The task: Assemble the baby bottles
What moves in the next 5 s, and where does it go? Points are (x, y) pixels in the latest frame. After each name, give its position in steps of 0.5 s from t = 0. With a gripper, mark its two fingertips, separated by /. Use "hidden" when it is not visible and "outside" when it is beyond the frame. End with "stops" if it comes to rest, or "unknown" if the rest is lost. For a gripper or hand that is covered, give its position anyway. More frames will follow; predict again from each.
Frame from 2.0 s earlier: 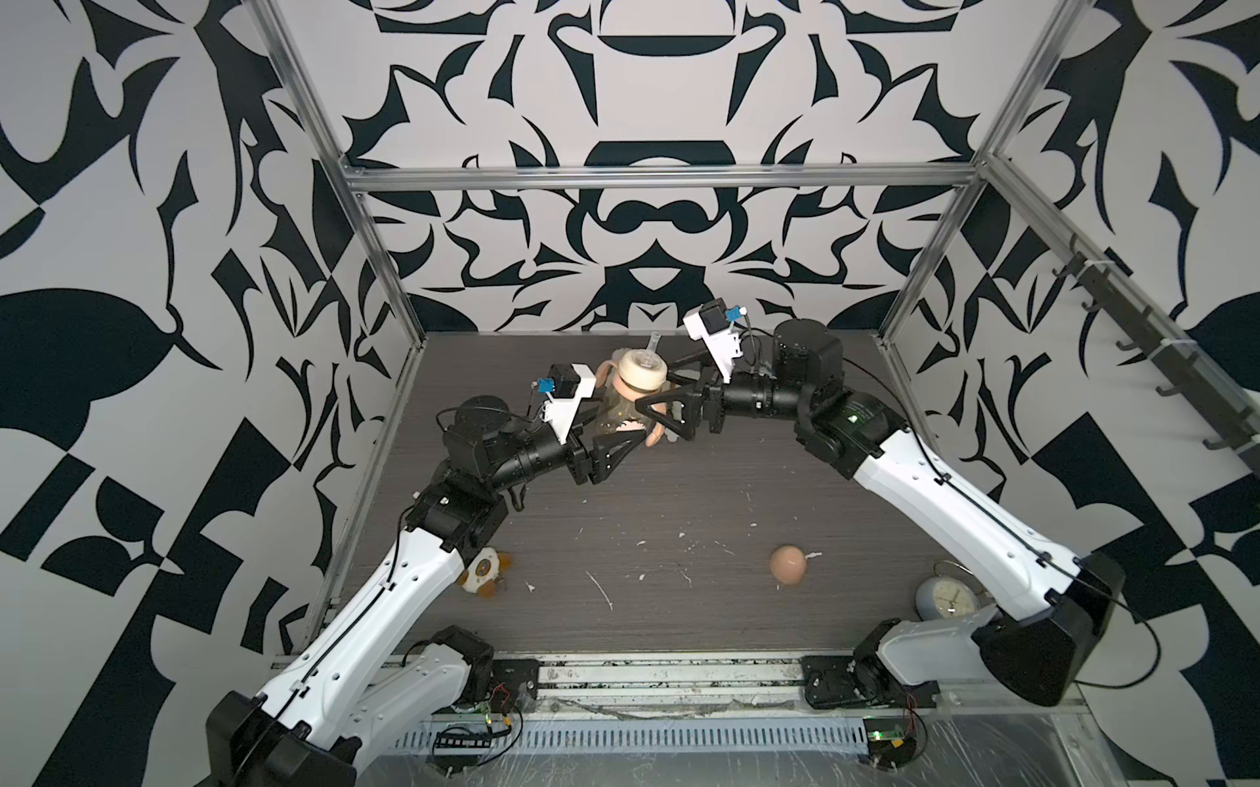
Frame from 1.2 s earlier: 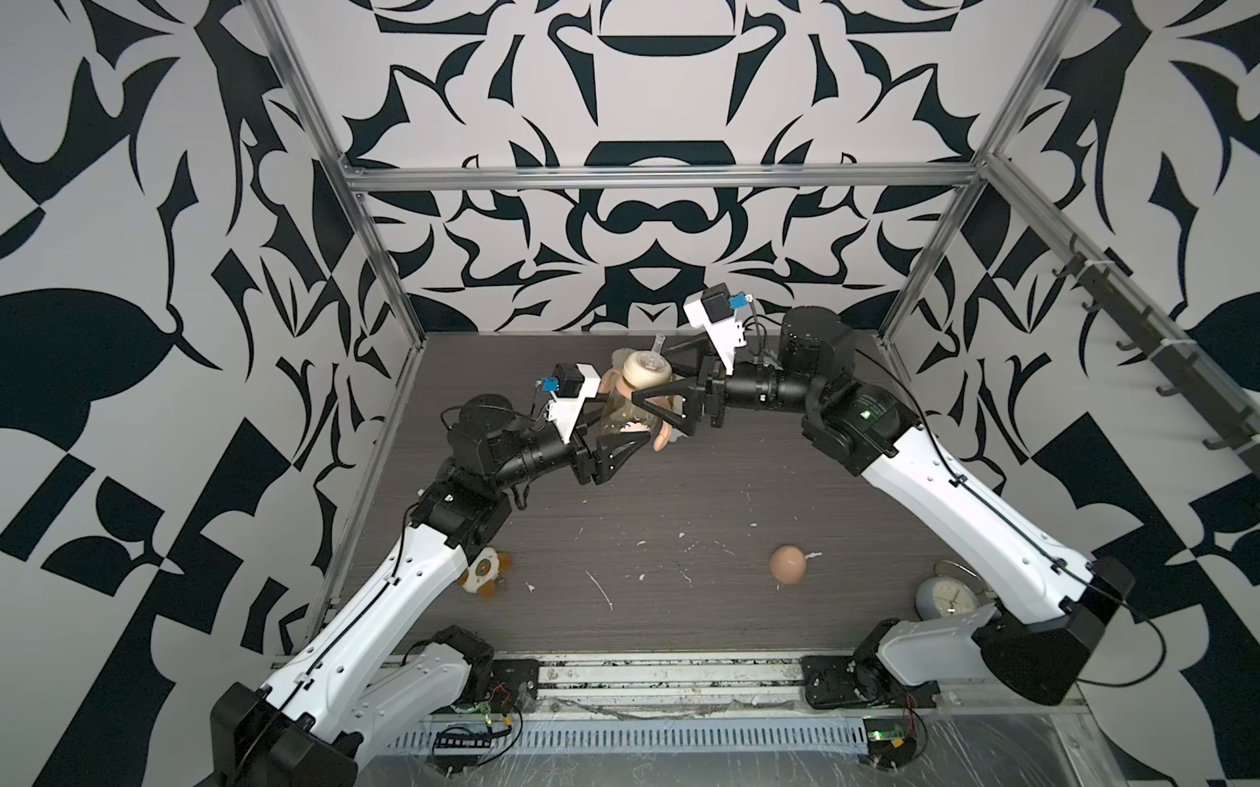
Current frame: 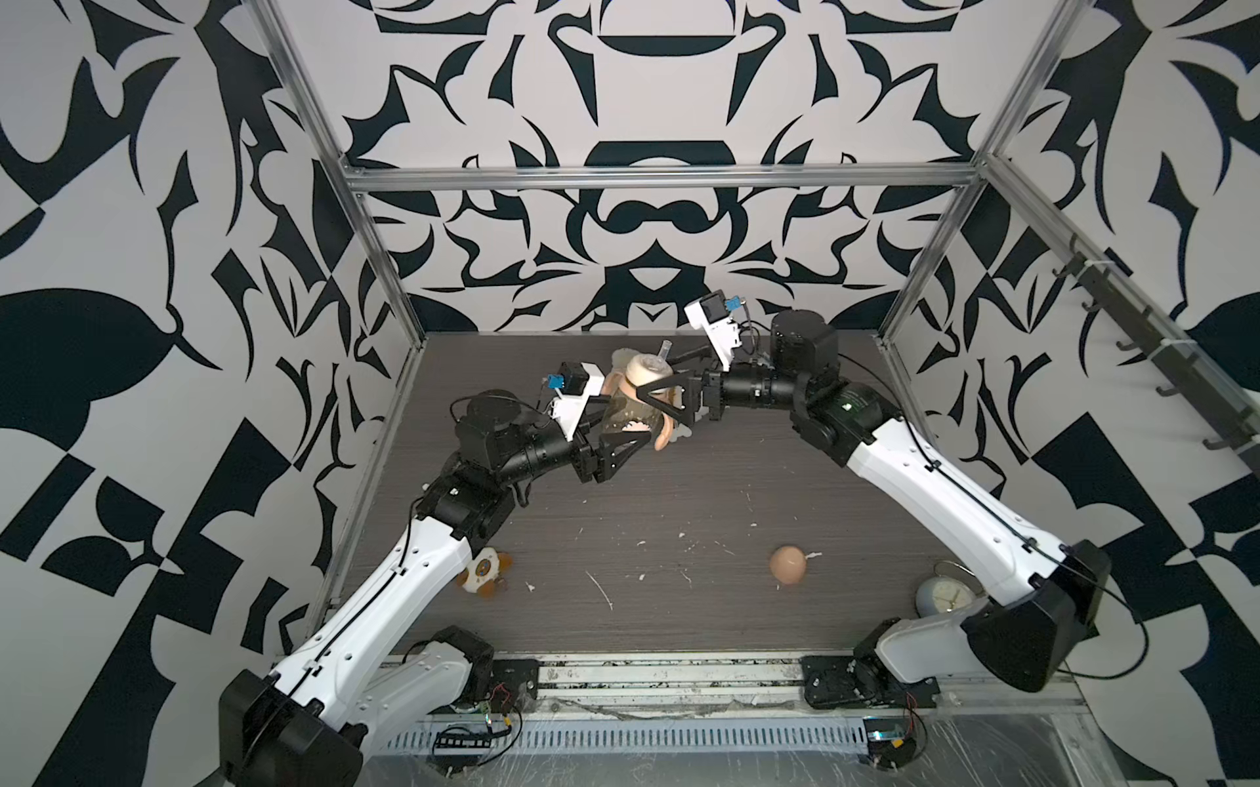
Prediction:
baby bottle with pink handles: (640, 399) (643, 399) (637, 398) (634, 428) (630, 486) (640, 494) (650, 502) (652, 504) (641, 482) stops
robot's left gripper: (627, 404)/(648, 435) (631, 402)/(651, 434) (625, 396)/(646, 427) (620, 424)/(639, 462) (619, 472)/(631, 518) (636, 488)/(645, 533) (643, 489)/(650, 536) (644, 491)/(651, 537) (634, 465)/(648, 509) (626, 446)/(646, 485) (634, 443)/(651, 485)
robot's right gripper: (643, 390)/(661, 367) (647, 393)/(659, 366) (686, 424)/(690, 392) (702, 391)/(717, 349) (677, 458)/(683, 420) (685, 505)/(684, 453) (689, 510)/(684, 459) (684, 503)/(680, 473) (657, 466)/(667, 445) (655, 433)/(677, 433) (706, 459)/(730, 414)

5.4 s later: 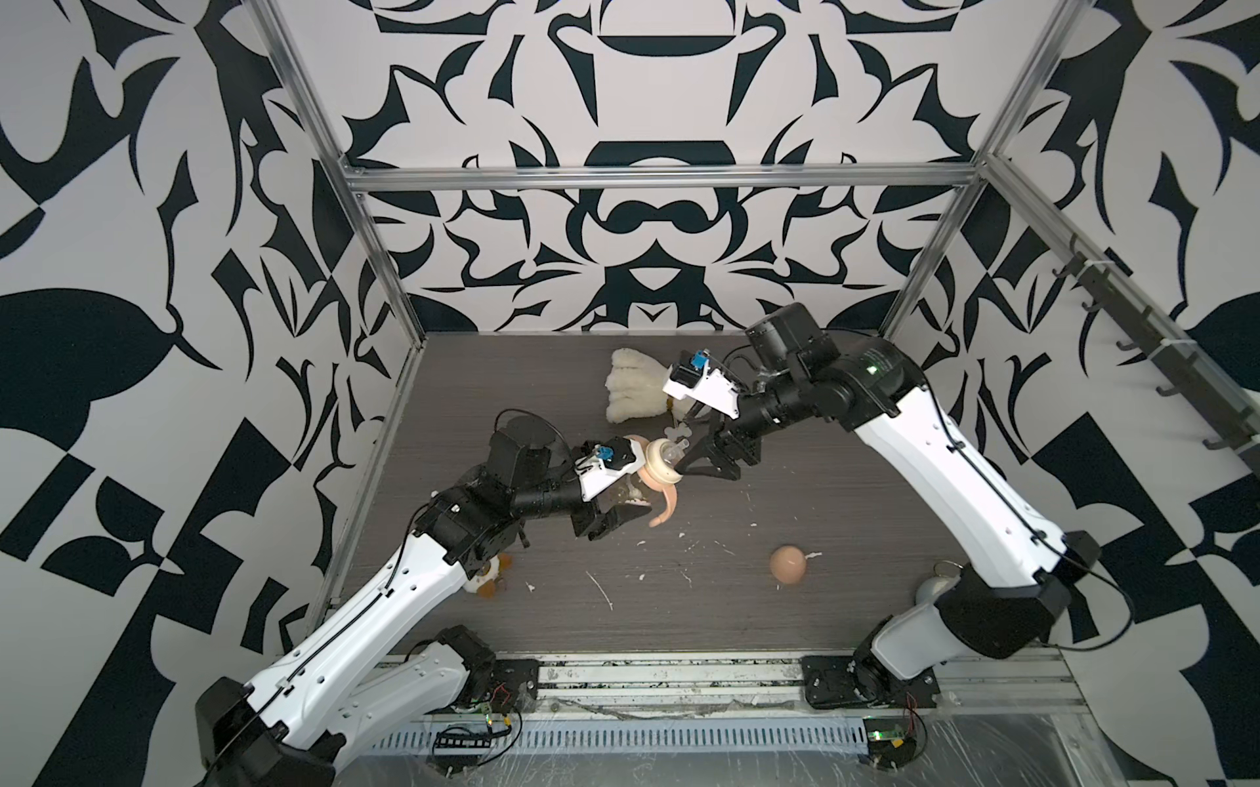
baby bottle with pink handles: (640, 478) (642, 481) (644, 476) (644, 460) (652, 466) (650, 476) (648, 476) (640, 463) (633, 450) (641, 445) (665, 450)
robot's left gripper: (635, 464)/(649, 507) (638, 462)/(651, 505) (637, 468)/(650, 510) (635, 449)/(652, 488) (644, 453)/(659, 495) (644, 462)/(657, 504) (644, 459)/(657, 503) (631, 447)/(648, 488) (620, 433)/(639, 471) (616, 417)/(638, 454) (623, 418)/(652, 467)
robot's right gripper: (677, 469)/(684, 426) (673, 485)/(673, 442) (668, 475)/(671, 447) (650, 444)/(672, 427) (680, 476)/(697, 434) (668, 477)/(673, 432) (668, 476)/(669, 444) (648, 455)/(666, 438) (645, 432)/(666, 439) (642, 411)/(663, 423) (653, 413)/(675, 422)

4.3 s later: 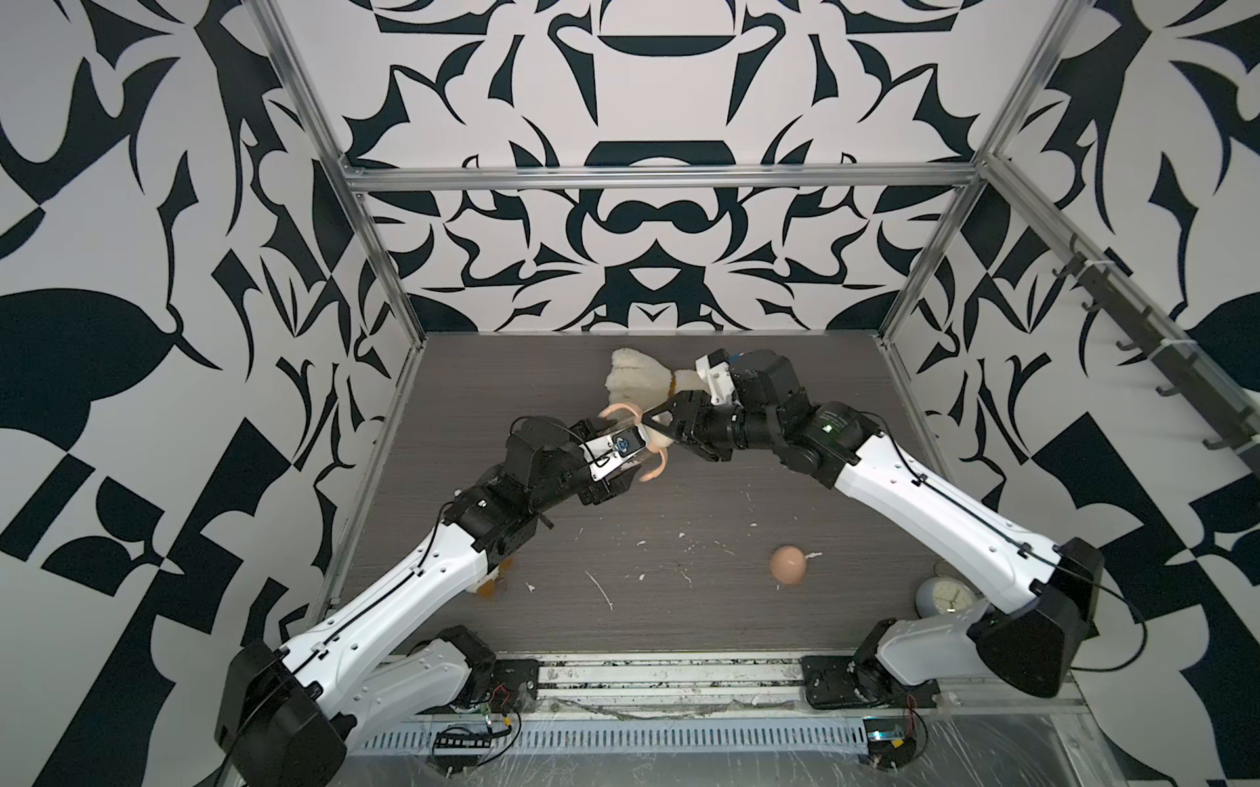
baby bottle with pink handles: (632, 443) (655, 448) (679, 454) (690, 470) stops
pink dome bottle cap: (787, 565) (787, 565) (787, 565) (787, 565) (787, 565) (787, 565) (787, 565) (787, 565) (785, 566) (783, 561) (778, 531)
robot's left gripper: (619, 425)/(639, 463) (621, 419)/(643, 457) (607, 443)/(640, 490) (594, 450)/(631, 494) (599, 443)/(636, 487) (612, 437)/(647, 482) (608, 445)/(644, 489) (612, 452)/(647, 495) stops
robot's right gripper: (647, 421)/(666, 434) (647, 413)/(668, 425) (680, 416)/(703, 417) (683, 471)/(705, 457) (679, 479)/(699, 463) (677, 474)/(717, 446) (745, 490)/(799, 474) (779, 560)/(834, 561) (755, 552)/(802, 555) (762, 560)/(798, 562) (772, 559)/(798, 559)

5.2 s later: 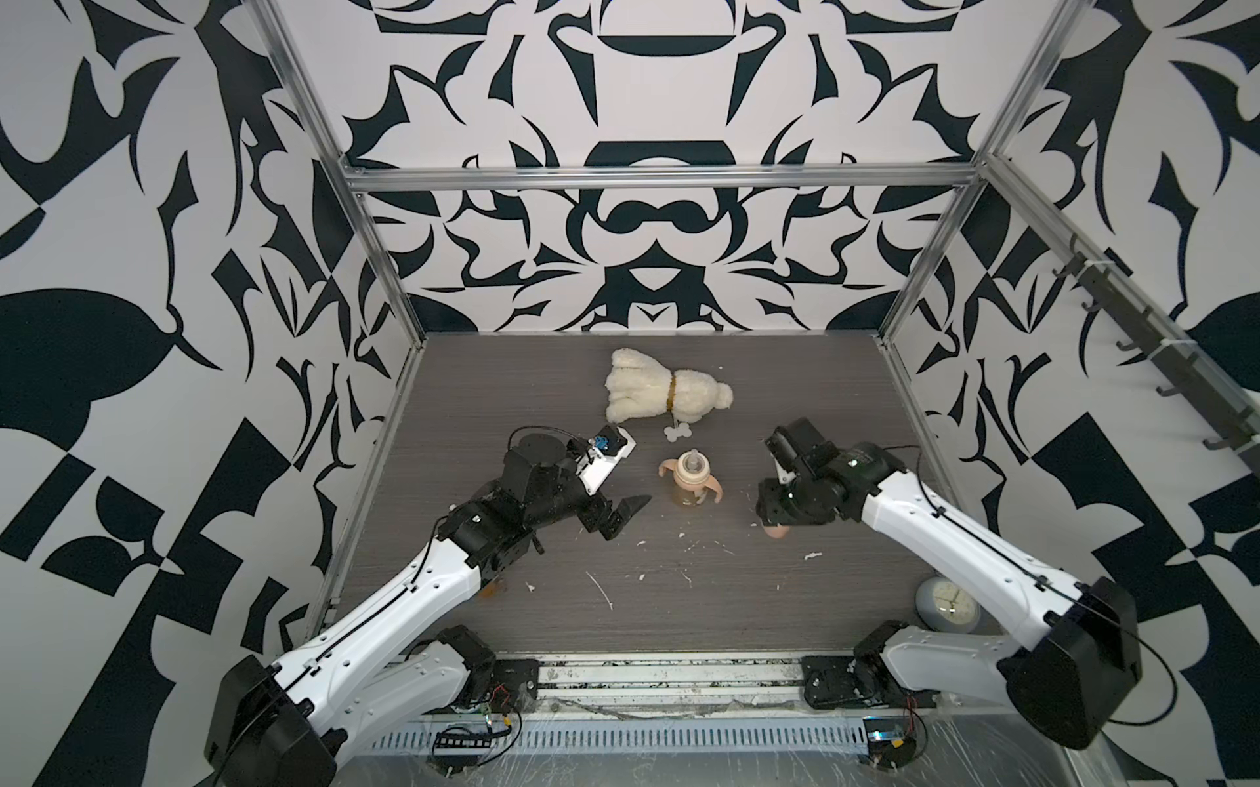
pink dome bottle cap: (776, 519) (695, 435) (693, 447) (693, 455) (691, 462) stops
robot's left gripper: (614, 453)/(648, 496) (608, 455)/(642, 498) (603, 459)/(637, 501) (603, 459)/(637, 501) (601, 460)/(636, 502) (601, 461)/(635, 502) (601, 461)/(635, 503) (602, 429)/(641, 455) (629, 430)/(669, 435) (642, 446)/(674, 448) (650, 441)/(681, 443)
robot's right gripper: (761, 509)/(786, 509) (683, 438)/(706, 431) (680, 450)/(702, 439) (681, 462)/(703, 450) (678, 467)/(702, 454) (677, 467)/(702, 453) (672, 469)/(704, 452) (690, 450)/(737, 437) (697, 452)/(737, 463) stops

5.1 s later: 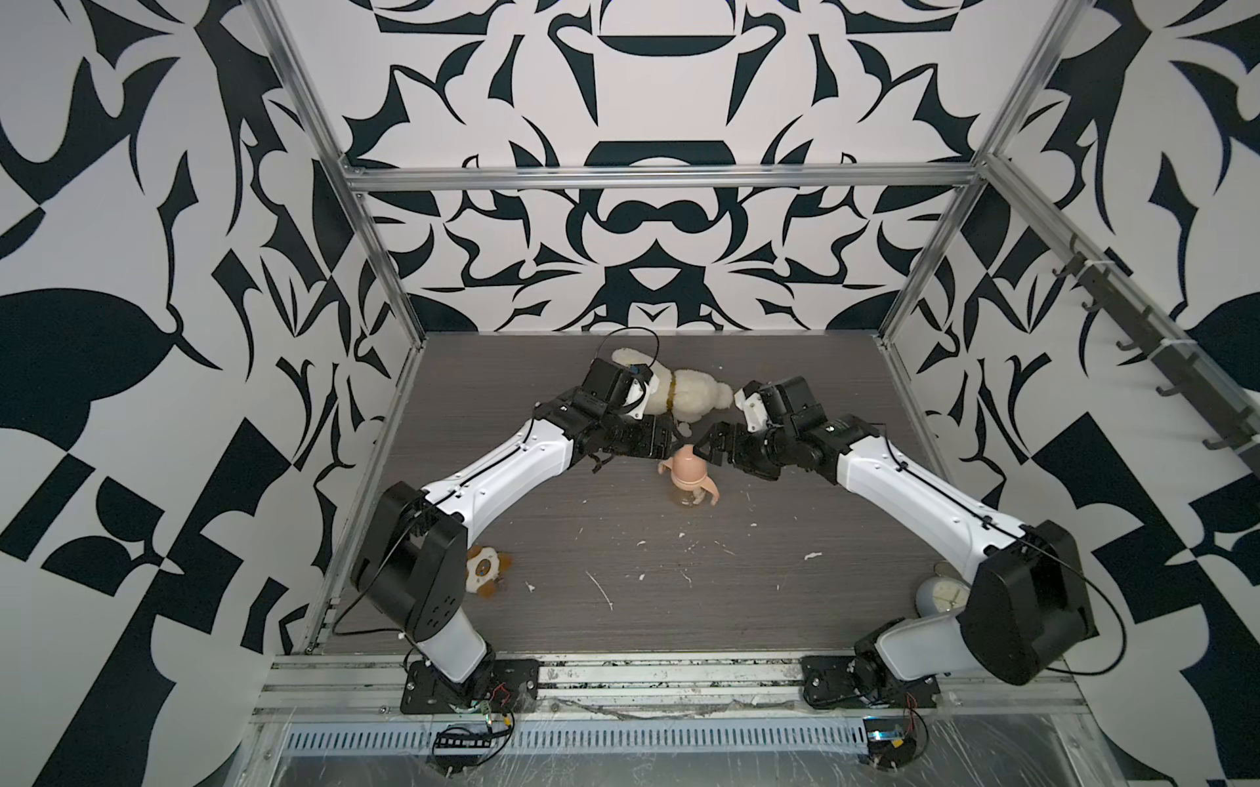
robot's left gripper: (651, 441)/(682, 443) (656, 444)/(687, 446) (659, 448)/(690, 452) (662, 448)/(692, 453) (661, 449)/(692, 455) (660, 448)/(692, 454) (660, 448)/(693, 455) (660, 448)/(695, 456) (655, 444)/(699, 455) (522, 396)/(576, 399) (445, 465)/(492, 452)
robot's right gripper: (697, 452)/(733, 463) (698, 453)/(733, 464) (698, 456)/(733, 466) (700, 457)/(732, 469) (701, 458)/(731, 470) (700, 458)/(730, 470) (701, 459)/(730, 471) (702, 460)/(733, 471) (718, 445)/(756, 448) (775, 444)/(827, 434) (786, 474)/(834, 468)

